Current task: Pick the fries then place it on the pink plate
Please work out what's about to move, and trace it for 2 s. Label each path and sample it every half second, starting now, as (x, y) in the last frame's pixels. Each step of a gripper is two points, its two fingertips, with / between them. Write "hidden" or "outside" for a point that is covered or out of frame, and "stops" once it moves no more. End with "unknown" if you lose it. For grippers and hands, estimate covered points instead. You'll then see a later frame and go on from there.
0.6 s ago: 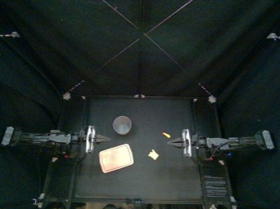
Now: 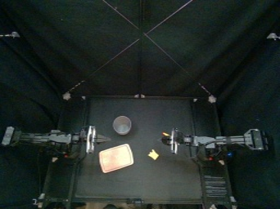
right gripper: (158, 140)/(158, 140) (157, 141)/(157, 149) (156, 143)/(155, 157) (157, 144)/(153, 158) (158, 145)/(151, 157)

